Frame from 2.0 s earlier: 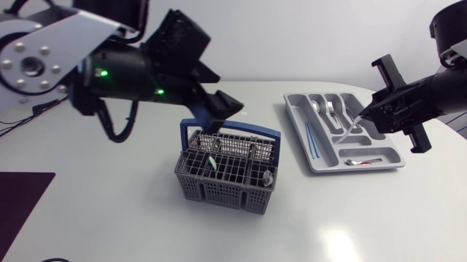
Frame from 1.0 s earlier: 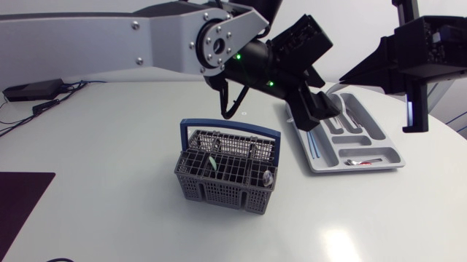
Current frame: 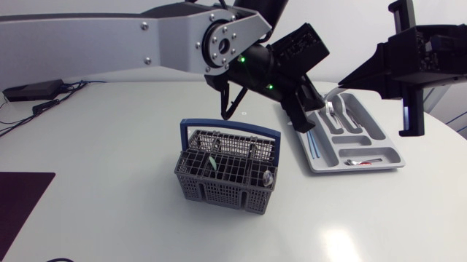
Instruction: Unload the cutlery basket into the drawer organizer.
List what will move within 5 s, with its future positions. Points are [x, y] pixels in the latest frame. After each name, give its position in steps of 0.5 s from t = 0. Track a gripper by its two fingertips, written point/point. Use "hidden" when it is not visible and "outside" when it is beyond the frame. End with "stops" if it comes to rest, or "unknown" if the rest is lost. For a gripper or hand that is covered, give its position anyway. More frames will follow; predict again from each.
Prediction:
white plastic spoon: [317, 104] [319, 98] [305, 72] [303, 61] [304, 54] [304, 56] [304, 57] [301, 60] [315, 82] [344, 116] [363, 139]
robot's left gripper: [318, 105]/[323, 115] [322, 109]/[322, 110] [310, 85]/[310, 85] [307, 56]/[308, 56] [308, 59]/[309, 59] [308, 63]/[309, 63] [308, 64]/[309, 64] [308, 63]/[309, 62] [275, 45]/[300, 36] [238, 51]/[268, 63] [201, 114]/[217, 143]
robot's right gripper: [338, 89]/[338, 89] [341, 88]/[340, 70] [350, 63]/[373, 20] [318, 86]/[341, 73] [298, 72]/[318, 70] [295, 71]/[310, 71] [294, 69]/[301, 68] [296, 68]/[299, 68] [298, 92]/[301, 90] [348, 127]/[350, 124] [369, 147]/[369, 144]

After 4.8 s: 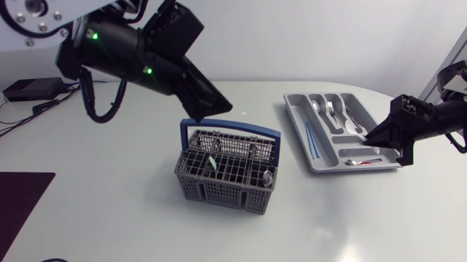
white plastic spoon: [362, 137] [365, 143] [367, 149] [368, 159] [368, 159] [368, 159] hidden hidden hidden [368, 159] [368, 159]
small metal spoon: [266, 186] [266, 186] [266, 186] [266, 186] [266, 186] [266, 186] [266, 186] [265, 182] [264, 175] stops
gray cutlery basket with blue handle: [228, 169] [228, 169] [228, 169] [228, 169] [228, 169] [228, 169] [228, 169] [227, 166] [225, 162] stops
robot's left gripper: [213, 93]/[234, 117] [193, 138]/[203, 169] [199, 146]/[199, 184] [209, 151]/[202, 190] [216, 145]/[203, 180] [218, 147]/[206, 178] [216, 147]/[204, 178] [216, 146]/[204, 177] [214, 145]/[202, 176] [217, 148]/[202, 175] [217, 149]/[207, 163]
robot's right gripper: [362, 145]/[363, 142] [369, 153]/[369, 149] [370, 155]/[368, 148] [372, 155]/[370, 129] [354, 179]/[357, 147] [311, 190]/[312, 171] [273, 216]/[273, 213] [264, 203]/[264, 202] [262, 188]/[262, 187] [276, 202]/[278, 184] [285, 204]/[289, 176]

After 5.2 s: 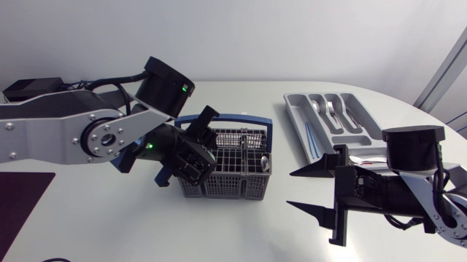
mint green spoon: hidden hidden hidden hidden [214, 158] [223, 134] [257, 114] [298, 127] [302, 136] [305, 144] [306, 141]
robot's left gripper: [216, 153]/[206, 165] [214, 154]/[208, 161] [211, 158]/[209, 160] [211, 156]/[210, 157] [209, 143]/[208, 144] [206, 123]/[206, 124] [243, 98]/[243, 99] [271, 117]/[272, 117] [276, 125]/[277, 126] [278, 132]/[279, 133] [280, 128]/[281, 129]
robot's right gripper: [286, 204]/[290, 175] [289, 205]/[293, 177] [289, 204]/[294, 176] [281, 202]/[288, 172] [276, 199]/[285, 170] [278, 185]/[291, 155] [296, 150]/[319, 122] [288, 146]/[310, 119] [284, 145]/[300, 124] [285, 139]/[296, 124] [287, 137]/[294, 128]

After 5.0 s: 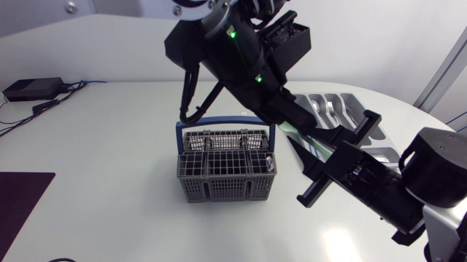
mint green spoon: [306, 141] [306, 141] [333, 144] [370, 144] [388, 145] [392, 147] [388, 150] [385, 151] [384, 151] [378, 157] [372, 161]
gray cutlery basket with blue handle: [226, 162] [226, 162] [226, 162] [226, 162] [226, 161] [226, 160] [226, 160] [226, 160] [226, 160] [222, 158] [218, 157]
robot's left gripper: [280, 128]/[281, 129] [279, 129]/[280, 130] [258, 89]/[283, 105] [255, 147]/[276, 164] [259, 161]/[279, 175] [259, 163]/[277, 177] [261, 159]/[279, 173] [265, 162]/[279, 173] [271, 165]/[276, 169] [272, 164]/[275, 166] [278, 162]/[280, 163]
robot's right gripper: [287, 137]/[294, 128] [291, 133]/[292, 131] [313, 142]/[315, 140] [350, 144]/[351, 142] [373, 142]/[373, 141] [378, 142]/[378, 141] [372, 150]/[372, 149] [376, 147]/[376, 146] [376, 149]/[376, 148] [363, 154]/[363, 153] [359, 165]/[358, 155]

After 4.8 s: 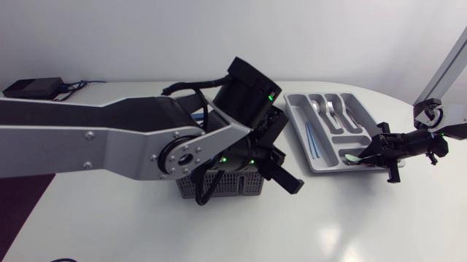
small metal spoon: hidden hidden hidden hidden [287, 164] [298, 163] [304, 165] [322, 155] [341, 145] [357, 139] [362, 149]
robot's left gripper: [277, 163]/[279, 165] [279, 155]/[282, 157] [271, 144]/[274, 146] [274, 146]/[276, 147] [291, 165]/[293, 167] [301, 166]/[303, 168] [306, 167]/[308, 169] [304, 166]/[308, 171] [256, 109]/[279, 128] [188, 115]/[212, 135] [165, 117]/[189, 136]
robot's right gripper: [357, 164]/[357, 160] [370, 152]/[370, 138] [373, 156]/[373, 138] [354, 164]/[351, 142] [323, 173]/[316, 149] [306, 178]/[300, 161] [297, 180]/[294, 171] [296, 177]/[296, 176] [322, 158]/[322, 158] [353, 144]/[353, 144] [368, 155]/[368, 155]

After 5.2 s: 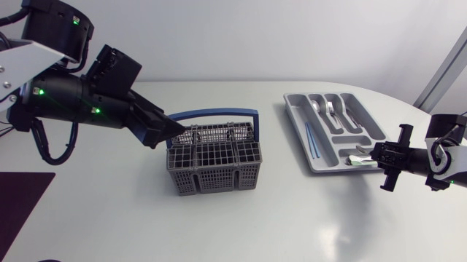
gray cutlery basket with blue handle: [214, 154] [214, 154] [214, 154] [214, 154] [215, 154] [221, 153] [228, 149] stops
robot's left gripper: [163, 119]/[187, 139] [160, 119]/[183, 139] [154, 119]/[177, 139] [136, 134]/[160, 153] [144, 152]/[165, 170] [159, 155]/[179, 174] [166, 145]/[186, 163] [165, 143]/[186, 160] [151, 120]/[175, 140] [173, 148]/[194, 168] [171, 138]/[192, 158]
robot's right gripper: [370, 156]/[370, 156] [362, 163]/[364, 156] [366, 163]/[372, 144] [335, 154]/[345, 133] [286, 146]/[288, 141] [266, 156]/[266, 155] [271, 159]/[271, 159] [270, 156]/[270, 156] [281, 135]/[281, 135] [264, 149]/[264, 149] [265, 143]/[265, 143]

